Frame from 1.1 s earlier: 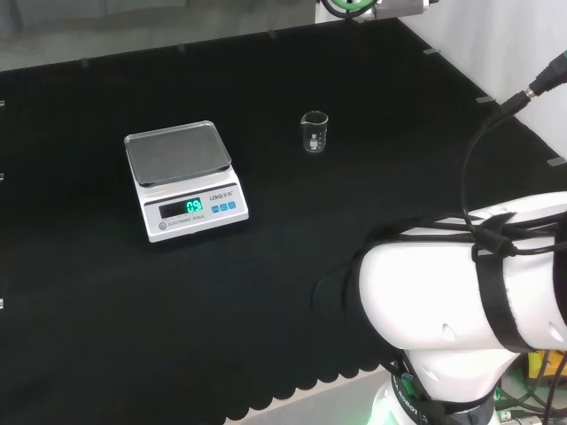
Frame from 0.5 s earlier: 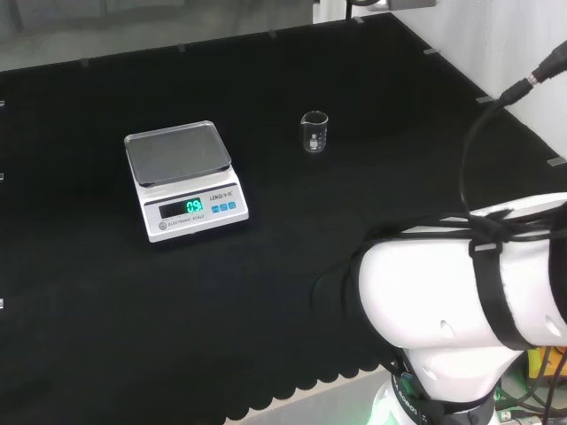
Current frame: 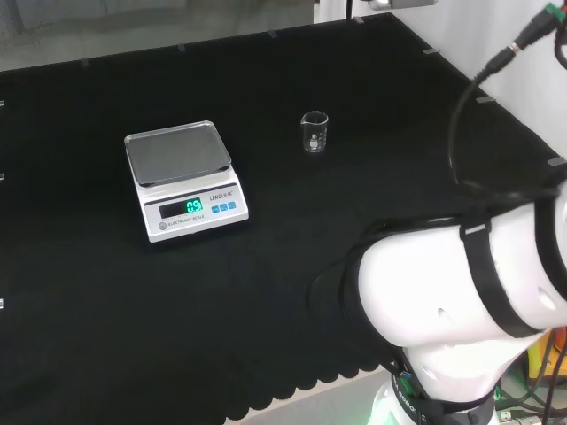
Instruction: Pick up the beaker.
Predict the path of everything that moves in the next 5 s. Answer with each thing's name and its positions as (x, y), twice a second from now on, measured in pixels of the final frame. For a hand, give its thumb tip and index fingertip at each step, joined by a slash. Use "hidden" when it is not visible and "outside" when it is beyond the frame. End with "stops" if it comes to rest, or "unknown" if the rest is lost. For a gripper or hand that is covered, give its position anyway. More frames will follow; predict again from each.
five-fingered robot hand: outside (288, 17)/(361, 42) (284, 30)/(354, 55) (281, 45)/(346, 70) (279, 69)/(338, 86) (277, 101)/(331, 108) (284, 115)/(334, 120) (289, 125)/(335, 128) (288, 136)/(331, 134) (295, 145)/(326, 141) (305, 143)/(323, 140)

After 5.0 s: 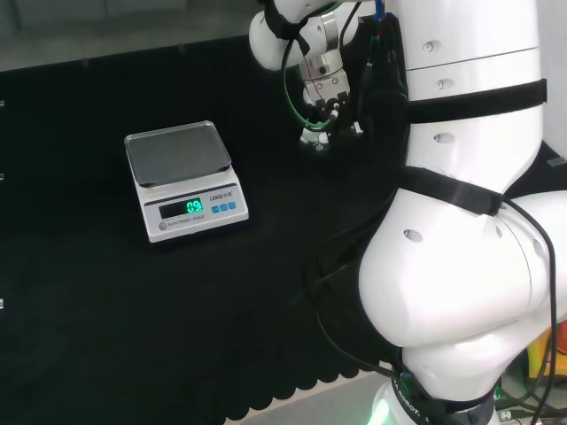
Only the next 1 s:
small glass beaker: (318, 135) (318, 130) (315, 120)
five-fingered robot hand: (305, 143)/(323, 140) (304, 137)/(323, 132) (301, 127)/(321, 120)

